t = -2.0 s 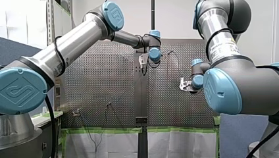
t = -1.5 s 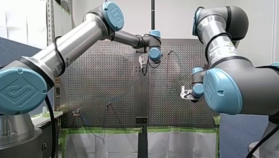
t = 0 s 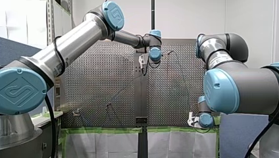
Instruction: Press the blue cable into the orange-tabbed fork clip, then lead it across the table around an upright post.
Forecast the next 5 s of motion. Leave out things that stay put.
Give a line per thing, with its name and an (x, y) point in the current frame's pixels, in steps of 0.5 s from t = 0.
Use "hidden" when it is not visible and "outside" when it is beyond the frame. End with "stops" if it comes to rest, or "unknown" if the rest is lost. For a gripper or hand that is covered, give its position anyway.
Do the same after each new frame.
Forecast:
robot's left gripper: (157, 60) (157, 60) (157, 60) (156, 61) (156, 64) (154, 68) (150, 66) (150, 64) (153, 60) (153, 51) (156, 44)
robot's right gripper: (203, 125) (205, 135) stops

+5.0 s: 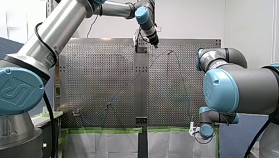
robot's left gripper: (156, 44) (159, 45) (162, 44) (166, 46) (164, 46) (161, 47) (160, 47) (160, 48) (156, 42) (151, 33) (147, 24)

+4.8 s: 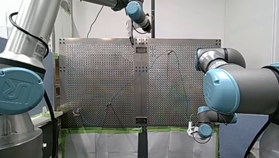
robot's left gripper: (149, 28) (144, 19) (141, 15) (143, 33) (143, 48) (140, 55) (134, 63) (131, 71) (127, 88) (123, 96) (122, 96)

